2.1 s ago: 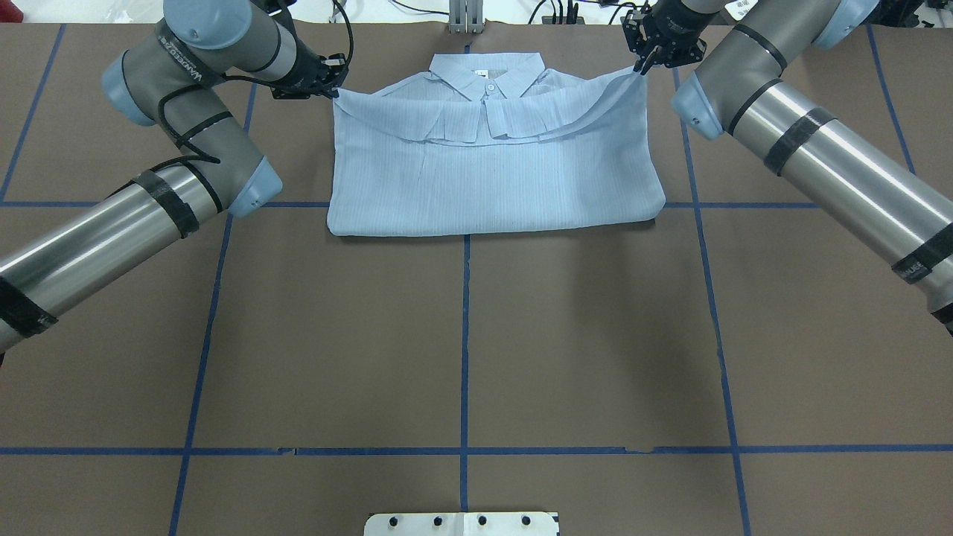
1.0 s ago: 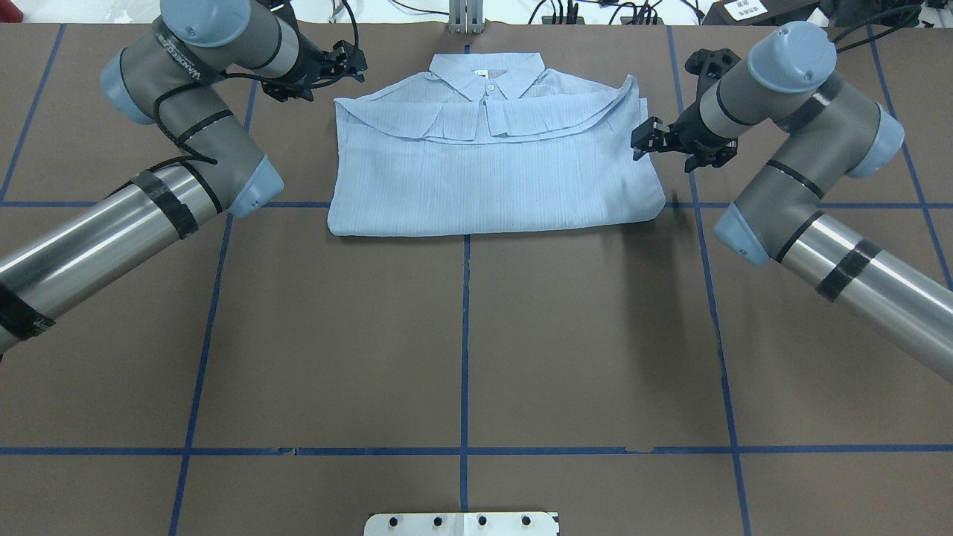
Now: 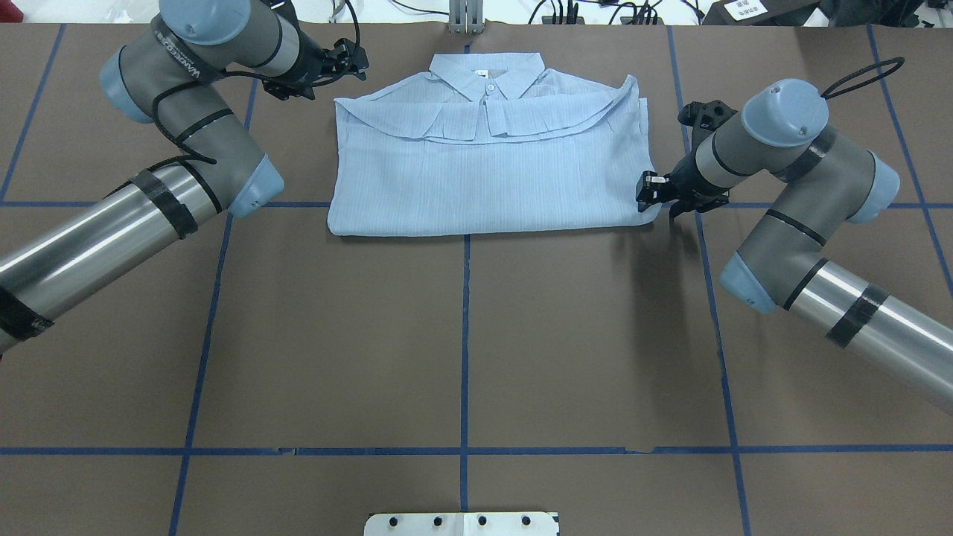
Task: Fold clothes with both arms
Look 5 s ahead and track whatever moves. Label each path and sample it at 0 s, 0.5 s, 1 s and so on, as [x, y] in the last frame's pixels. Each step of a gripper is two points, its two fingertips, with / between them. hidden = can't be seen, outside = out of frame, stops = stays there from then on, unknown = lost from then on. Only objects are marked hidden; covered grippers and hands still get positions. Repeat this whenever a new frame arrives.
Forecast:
light blue collared shirt: [496, 155] [496, 155] [533, 179] [574, 206] [630, 286] [673, 355] [673, 372] stops
robot's left gripper: [315, 94]/[361, 76] [314, 94]/[361, 77] [314, 94]/[361, 76] [318, 91]/[365, 72] [322, 90]/[369, 70] [313, 98]/[359, 77] [316, 98]/[362, 78] [374, 152]/[421, 133] [425, 219]/[474, 196] [439, 240]/[488, 217] [452, 260]/[502, 236]
robot's right gripper: [638, 206]/[675, 212] [652, 211]/[653, 211] [666, 222]/[666, 222] [743, 281]/[743, 281] [804, 414]/[805, 414] outside outside [727, 444]/[766, 436] [764, 323]/[800, 326] [803, 274]/[836, 282] [822, 251]/[854, 262]

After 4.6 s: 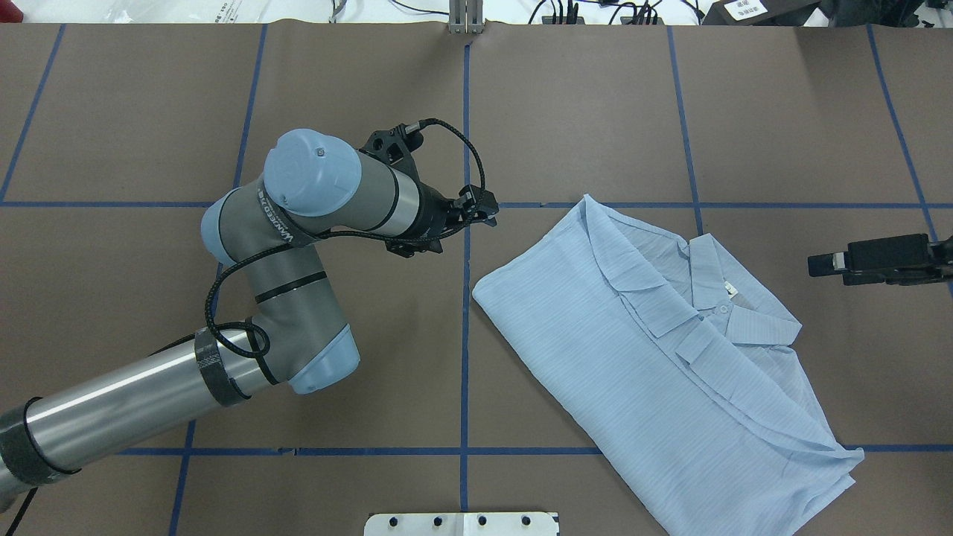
light blue collared shirt: [673, 372] [673, 372] [673, 372] [673, 372] [673, 372] [673, 372] [673, 372] [673, 372] [673, 372] [608, 336] [555, 295]
robot's left gripper: [442, 244]/[491, 221] [455, 265]/[505, 241] [457, 295]/[509, 273] [459, 310]/[509, 290] [471, 304]/[520, 285] [471, 304]/[517, 286] [471, 304]/[512, 289] [481, 301]/[502, 293] [491, 294]/[491, 294] [448, 220]/[448, 220] [393, 141]/[393, 141]
robot's right gripper: [808, 267]/[841, 275] [822, 248]/[854, 259] [816, 239]/[848, 250] [814, 236]/[846, 248] stops

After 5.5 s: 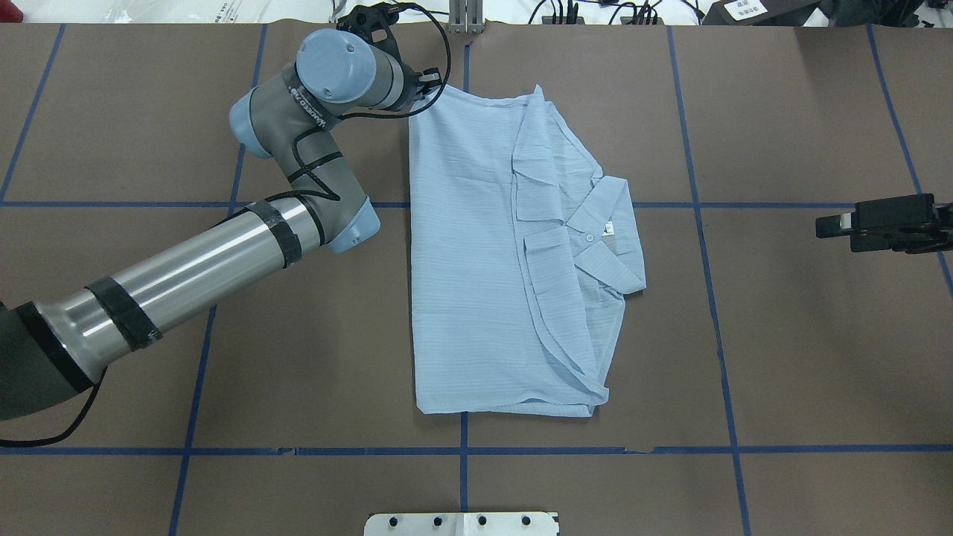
robot's left gripper: [419, 95]/[419, 95] [416, 88]/[427, 85] [402, 84]/[444, 70] [365, 101]/[412, 86] [313, 129]/[362, 118] [278, 142]/[332, 132] [275, 145]/[329, 134] [277, 148]/[331, 138] stops
robot's right gripper: [816, 228]/[848, 242] [816, 225]/[849, 238] [811, 221]/[845, 235] [749, 213]/[789, 227] [658, 234]/[707, 242] [562, 274]/[619, 273] [528, 325]/[584, 313] [537, 349]/[590, 331] [539, 356]/[592, 337] [540, 357]/[592, 337] [550, 351]/[601, 330]

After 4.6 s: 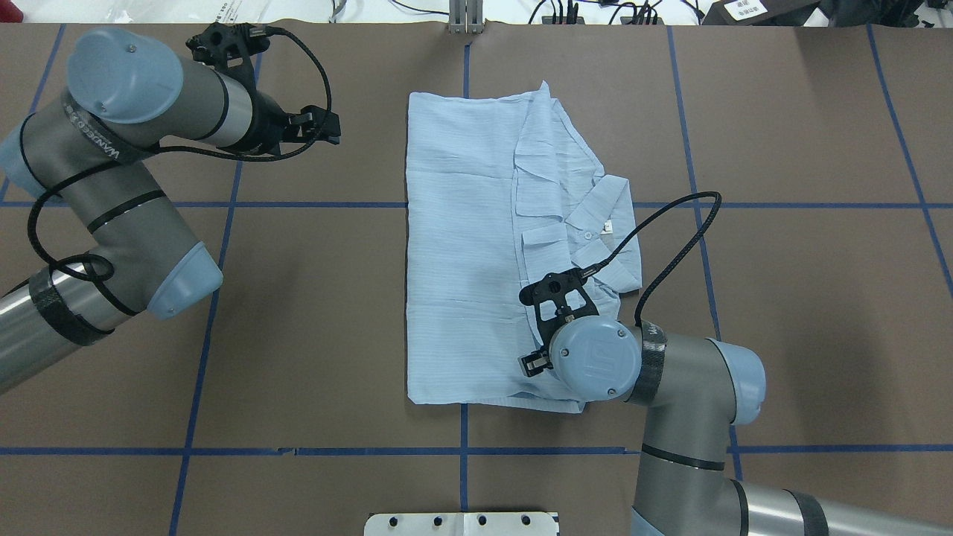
robot's left gripper: [281, 148]/[335, 138] [285, 149]/[339, 139] [291, 154]/[344, 144] [294, 156]/[348, 147] [294, 157]/[348, 148] [295, 158]/[347, 150] [295, 159]/[347, 150] [296, 158]/[348, 150] [301, 156]/[353, 147] [320, 151]/[372, 141] [336, 149]/[389, 138]
robot's right gripper: [541, 356]/[593, 336] [555, 349]/[606, 328] [602, 340]/[654, 319] [670, 335]/[723, 311] [614, 288]/[668, 265] [568, 258]/[619, 235] [563, 256]/[612, 232] [561, 262]/[609, 238] [569, 264]/[615, 239] [626, 243]/[672, 216] [675, 216]/[721, 189]

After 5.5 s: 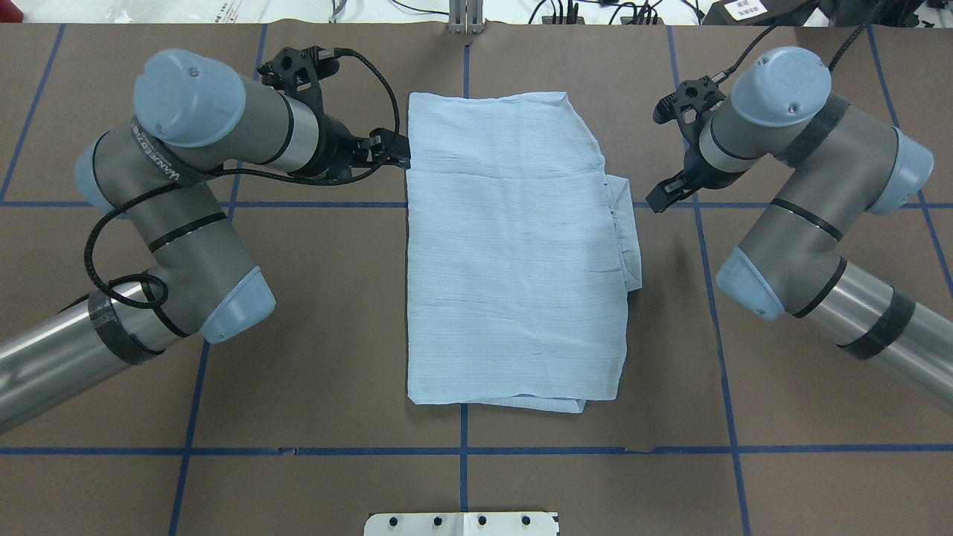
robot's left gripper: [354, 177]/[407, 165] [390, 277]/[445, 259] [396, 373]/[451, 355] [393, 391]/[444, 376] [398, 397]/[444, 383] [402, 394]/[443, 383] [409, 392]/[441, 383] [409, 392]/[440, 383] [408, 392]/[439, 383] [420, 389]/[433, 385] [431, 380]/[431, 380]
robot's right gripper: [659, 207]/[706, 182] [650, 217]/[703, 201] [634, 246]/[691, 240] [626, 258]/[684, 253] [625, 258]/[683, 253] [625, 258]/[683, 253] [627, 258]/[684, 253] [627, 258]/[684, 253] [627, 258]/[685, 253] [628, 257]/[685, 253] [621, 260]/[680, 259]

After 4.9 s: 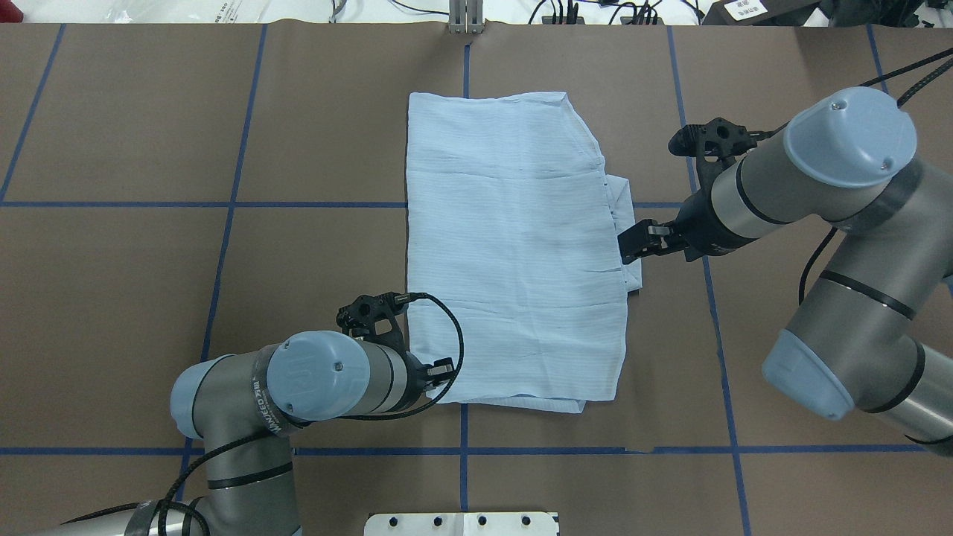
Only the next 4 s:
robot's right gripper: [624, 258]/[682, 255] [584, 288]/[643, 302] [542, 350]/[596, 378] [541, 364]/[589, 399] [545, 373]/[593, 408] [548, 377]/[595, 411] [554, 381]/[588, 406] [560, 388]/[578, 401] [566, 394]/[567, 394]

